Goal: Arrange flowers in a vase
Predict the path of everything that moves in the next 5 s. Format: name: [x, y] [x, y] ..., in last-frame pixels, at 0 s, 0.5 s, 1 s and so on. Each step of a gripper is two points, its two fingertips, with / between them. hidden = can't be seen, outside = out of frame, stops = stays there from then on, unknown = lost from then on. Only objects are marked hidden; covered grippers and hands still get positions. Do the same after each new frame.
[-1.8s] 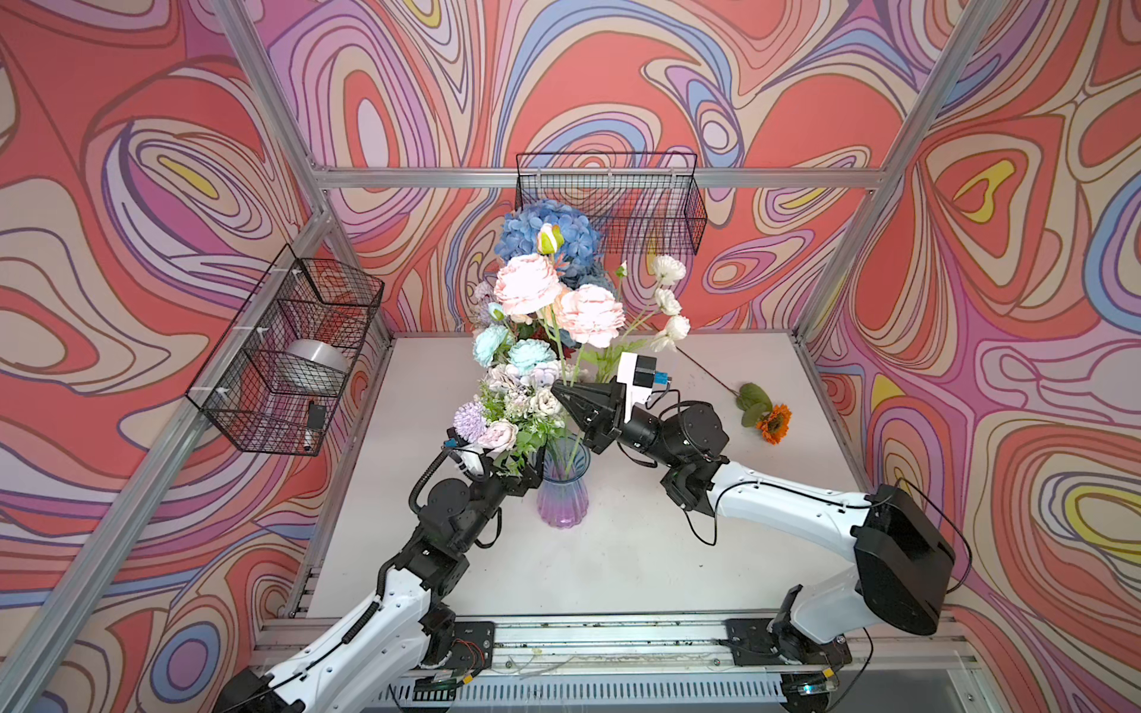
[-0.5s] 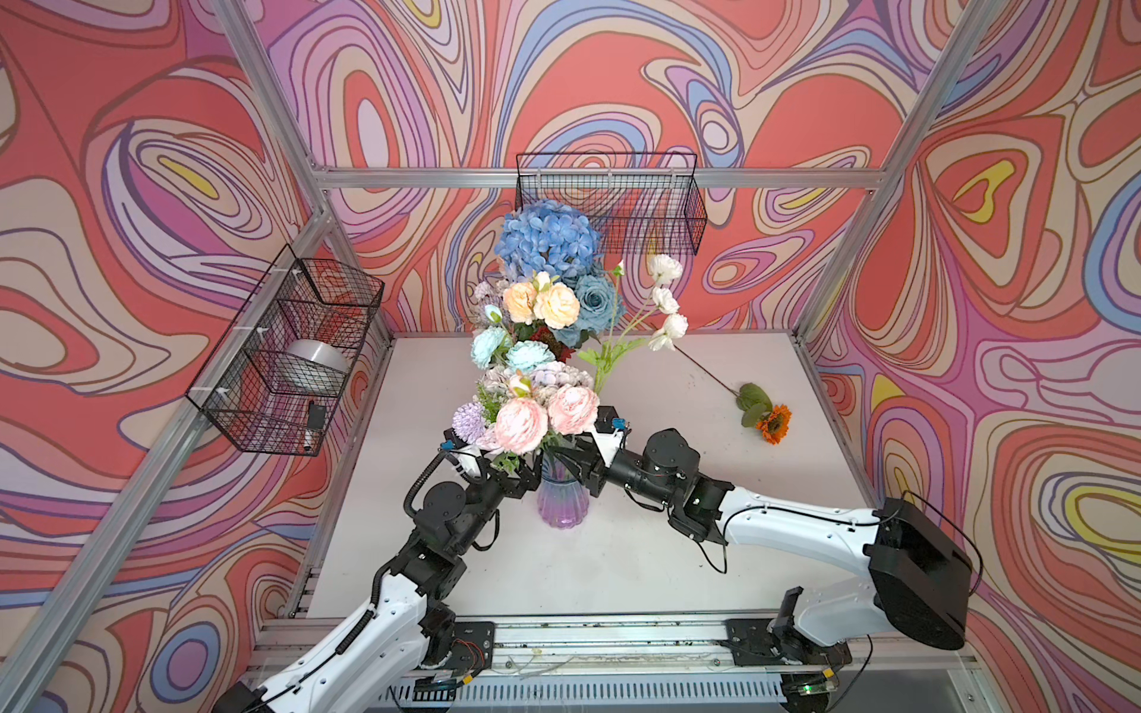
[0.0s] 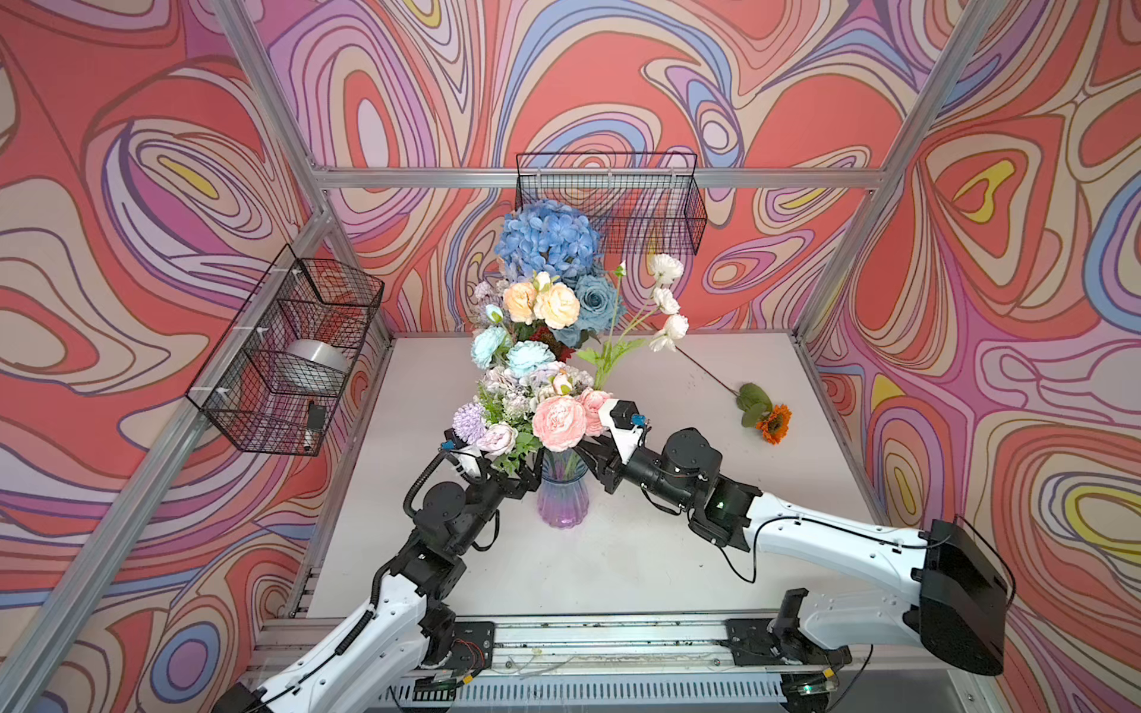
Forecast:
orange sunflower: [752, 405] [752, 405] [752, 405] [752, 405] [750, 407] [750, 414] [741, 440] [735, 455] [736, 455] [740, 447] [751, 430]
robot's right gripper: [567, 439]/[578, 426] [576, 442]/[593, 427] [615, 451]/[639, 437] [696, 392]/[721, 398] [693, 360]/[714, 370] [698, 366]/[718, 376] [690, 397]/[709, 405] [663, 422]/[686, 430] [676, 452]/[703, 469] [713, 427]/[740, 446] [708, 399]/[730, 416]

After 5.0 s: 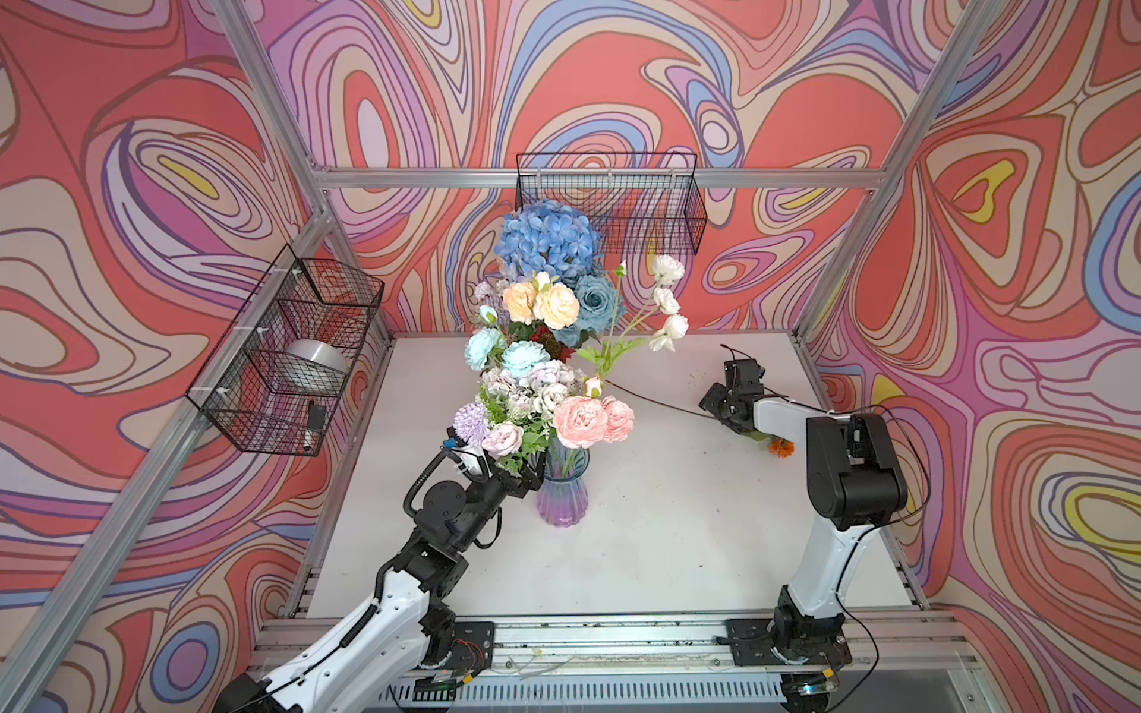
orange sunflower: [751, 430] [749, 430] [747, 436] [746, 450] [751, 453] [749, 450] [742, 431] [755, 360] [788, 281] [763, 285] [742, 326]
robot's right gripper: [708, 399]/[730, 416] [678, 382]/[692, 391] [644, 410]/[658, 416] [665, 465]/[686, 473] [718, 456]/[746, 472] [721, 457]/[736, 468] [726, 454]/[727, 455] [731, 381]/[732, 382] [745, 312]/[746, 312] [687, 339]/[687, 337] [671, 371]/[672, 368]

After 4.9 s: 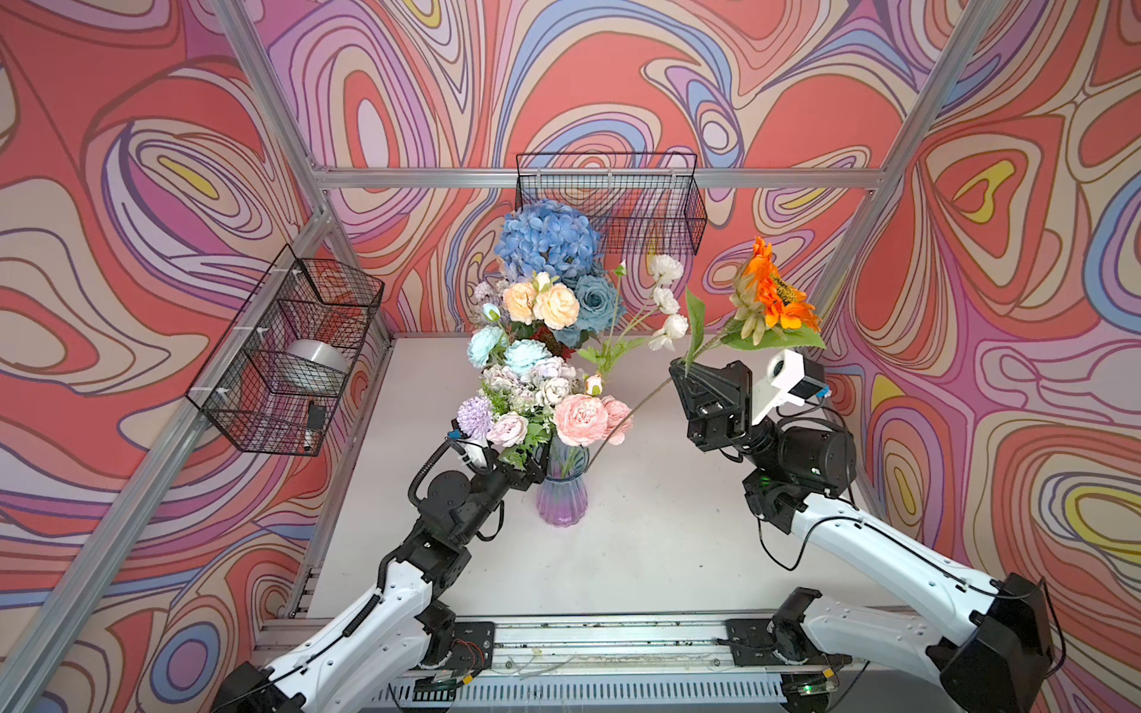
pink peony stem: [588, 422] [586, 421] [585, 421] [587, 422] [589, 423] [589, 424] [590, 426] [591, 425] [592, 424] [592, 421] [612, 419]
orange sunflower: [749, 319] [717, 355] [656, 367] [592, 386] [580, 415] [597, 440] [614, 466] [616, 472] [615, 472] [615, 469] [631, 471]
lilac mixed flower bunch: [519, 408] [519, 408] [519, 408] [518, 408] [519, 418] [522, 434] [525, 450] [526, 453] [526, 453] [526, 452] [545, 445]
white flower stem: [644, 326] [644, 326] [644, 326] [644, 326] [646, 327] [649, 328] [652, 330] [653, 330] [653, 330] [653, 330] [675, 331]
robot's left gripper: [517, 429]/[550, 431] [517, 429]/[550, 431] [516, 429]/[549, 431] [516, 429]/[549, 431] [514, 432]/[547, 435] [513, 459]/[547, 463] [497, 481]/[533, 479] [484, 484]/[521, 472] [504, 471]/[538, 461] stops
robot's right gripper: [673, 365]/[673, 363] [648, 388]/[649, 386] [609, 402]/[610, 399] [579, 432]/[580, 430] [562, 449]/[563, 448] [564, 466]/[573, 447] [572, 485]/[590, 453] [570, 503]/[594, 464] [556, 497]/[577, 461] [543, 482]/[561, 453] [551, 479]/[569, 452]

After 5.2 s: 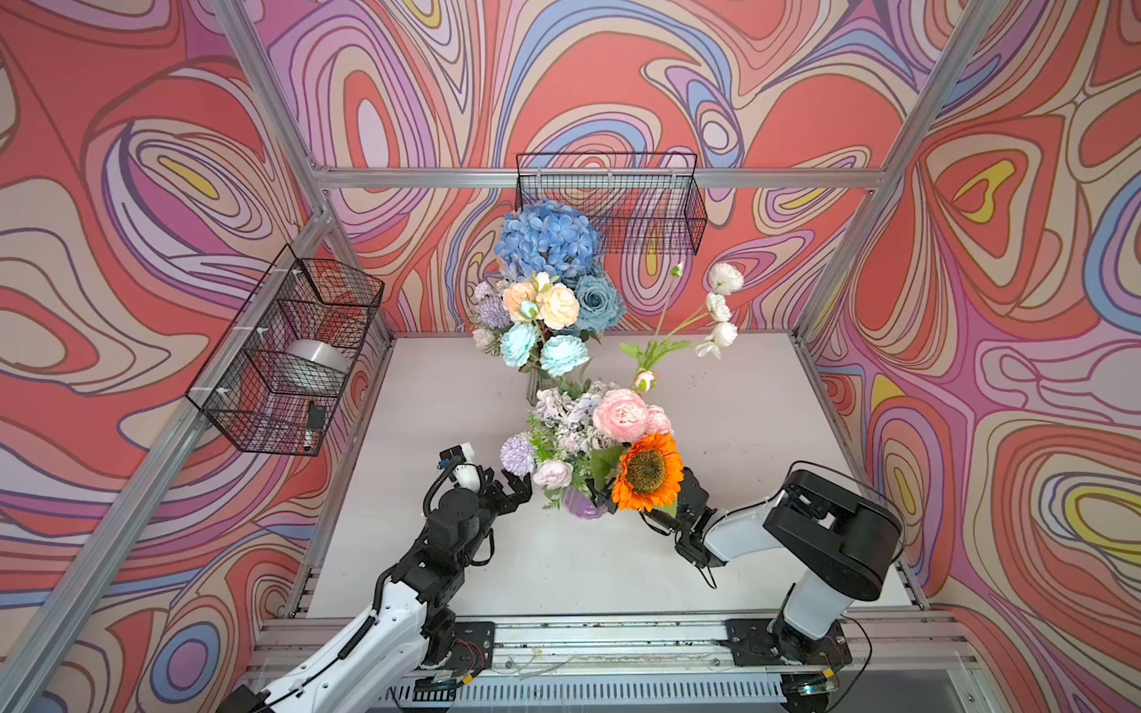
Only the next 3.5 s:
pink peony stem: [626, 419] [710, 389] [738, 365] [724, 337] [727, 340] stops
orange sunflower: [642, 474] [711, 440] [726, 410] [708, 378] stops
purple glass vase: [588, 485] [647, 456] [670, 433] [658, 410] stops
lilac mixed flower bunch: [558, 440] [633, 408] [660, 378] [649, 353] stops
light blue flower stem: [544, 353] [603, 337] [654, 308] [660, 278] stops
white flower stem: [690, 332] [797, 335] [836, 332] [799, 301] stops
robot's left gripper: [493, 470]/[528, 458] [484, 470]/[520, 456] [482, 471]/[519, 457] [466, 468]/[503, 451] [459, 465]/[496, 447] [444, 452]/[485, 434] [429, 434]/[476, 421] [420, 426]/[466, 414]
robot's right gripper: [572, 470]/[592, 445] [633, 437]/[658, 421] [660, 411]/[688, 402] [648, 388]/[675, 379] [643, 401]/[678, 386] [660, 411]/[699, 400] [693, 418]/[735, 410] [717, 421]/[758, 422]

